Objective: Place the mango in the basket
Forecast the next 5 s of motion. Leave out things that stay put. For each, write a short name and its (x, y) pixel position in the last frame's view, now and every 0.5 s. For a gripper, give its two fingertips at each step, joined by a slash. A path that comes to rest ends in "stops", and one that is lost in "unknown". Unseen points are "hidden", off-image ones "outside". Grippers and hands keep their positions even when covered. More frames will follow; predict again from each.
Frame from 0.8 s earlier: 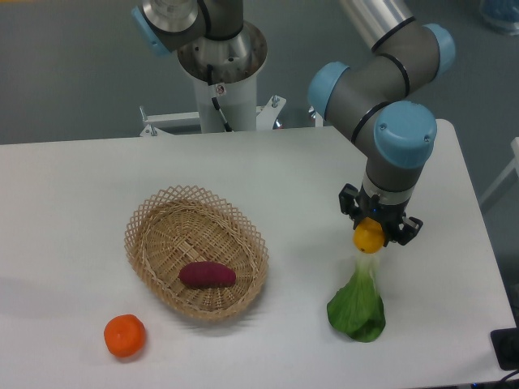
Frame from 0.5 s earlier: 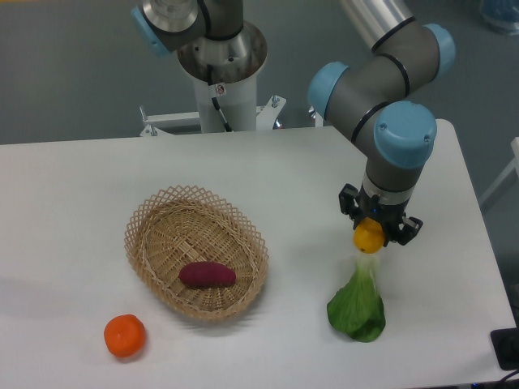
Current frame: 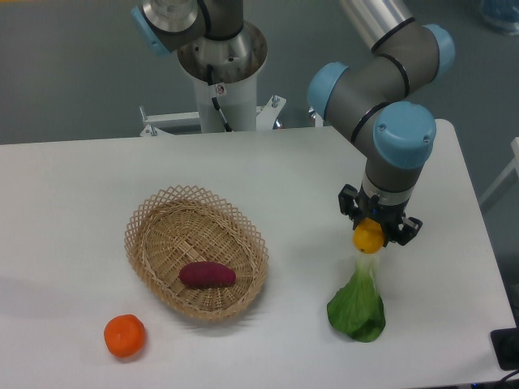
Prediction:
yellow mango: (375, 226) (370, 226) (328, 229) (286, 233) (232, 231) (203, 235) (194, 223) (192, 216) stops
gripper: (385, 241)/(359, 228) (381, 240)/(355, 227) (349, 242)/(325, 227) (291, 251)/(269, 234) (225, 249)/(207, 229) (200, 248)/(184, 225) (202, 250)/(181, 220) (205, 253)/(181, 220) (235, 259)/(207, 228) (281, 268)/(252, 236) (336, 265)/(302, 234)

